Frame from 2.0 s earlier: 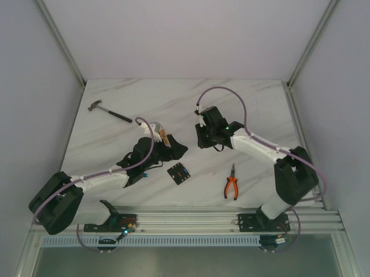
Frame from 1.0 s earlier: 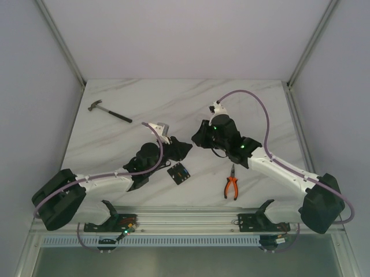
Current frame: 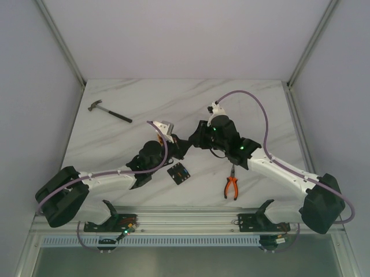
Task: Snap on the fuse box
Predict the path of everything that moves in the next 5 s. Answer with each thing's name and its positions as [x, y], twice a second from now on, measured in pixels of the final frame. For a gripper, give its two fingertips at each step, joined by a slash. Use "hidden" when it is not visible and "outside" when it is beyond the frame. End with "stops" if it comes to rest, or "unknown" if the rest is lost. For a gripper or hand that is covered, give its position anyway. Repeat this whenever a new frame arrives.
small orange fuse: hidden [186, 141] [191, 149] [192, 154] [193, 155] [193, 156] hidden hidden hidden hidden hidden
left gripper: [189, 141]/[191, 143] [186, 141]/[187, 143] [190, 149]/[191, 151] [191, 154]/[192, 156] [192, 155]/[193, 157] [182, 152]/[187, 157] [162, 148]/[177, 158] [156, 149]/[174, 165] [157, 152]/[173, 169] stops
right gripper: [188, 138]/[190, 141] [189, 137]/[197, 148] [194, 138]/[192, 149] [193, 147]/[193, 154] [193, 152]/[193, 156] [190, 151]/[190, 153] [186, 149]/[187, 151] [184, 165]/[187, 166] [182, 169]/[184, 169] stops

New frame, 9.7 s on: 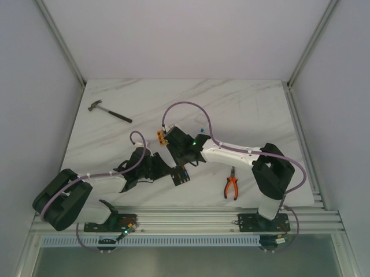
black fuse box: [180, 175] [180, 175] [180, 175] [180, 175] [180, 175] [183, 171] [185, 169] stops
small orange fuse: [180, 175] [180, 175] [180, 175] [180, 175] [180, 175] [183, 172] [185, 169] stops
left gripper: [157, 152]/[173, 170] [157, 152]/[173, 170] [157, 152]/[173, 170] [157, 152]/[173, 170] [158, 152]/[173, 170] [160, 148]/[176, 166] [157, 142]/[175, 159] [150, 138]/[169, 156] stops
right gripper: [179, 165]/[182, 165] [181, 169]/[183, 169] [180, 167]/[183, 167] [180, 166]/[183, 166] [180, 167]/[183, 167] [183, 164]/[186, 164] [191, 153]/[196, 151] [195, 139]/[202, 136] [195, 134]/[203, 130] [196, 136]/[204, 133] [198, 137]/[205, 135]

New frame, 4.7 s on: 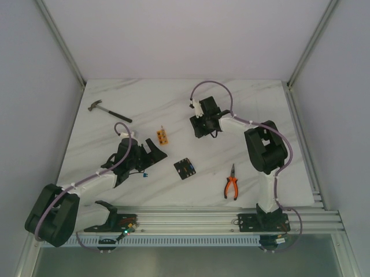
small blue fuse: hidden hidden [202, 134] [201, 135] [201, 136] hidden hidden hidden hidden [172, 137] [174, 140]
left gripper: [148, 138]/[168, 156] [148, 139]/[167, 156] [147, 140]/[167, 156] [147, 139]/[167, 156] [147, 138]/[168, 153] [147, 137]/[169, 147] [149, 136]/[172, 143] [155, 135]/[174, 141] [160, 136]/[176, 141] [169, 138]/[174, 140] [174, 140]/[175, 143]
right gripper: [197, 138]/[205, 135] [198, 137]/[206, 136] [199, 135]/[207, 136] [199, 135]/[206, 136] [196, 136]/[200, 137] [186, 137]/[189, 139] [178, 137]/[180, 140] [174, 135]/[176, 138] [171, 135]/[173, 138] [172, 135]/[176, 141] [178, 137]/[189, 146]

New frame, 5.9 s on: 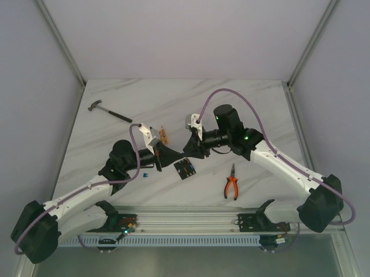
left gripper: [183, 154]/[183, 156] [183, 155]/[183, 157] [172, 147]/[179, 152] [154, 147]/[175, 160] [157, 149]/[177, 165] [157, 150]/[178, 165] [158, 151]/[178, 166] stops
right gripper: [183, 149]/[184, 155] [183, 153]/[184, 156] [182, 151]/[184, 153] [188, 162]/[190, 163] [186, 167]/[188, 167] [185, 168]/[187, 169] [185, 169]/[187, 169] [184, 169]/[186, 170] [184, 169]/[186, 169] stops

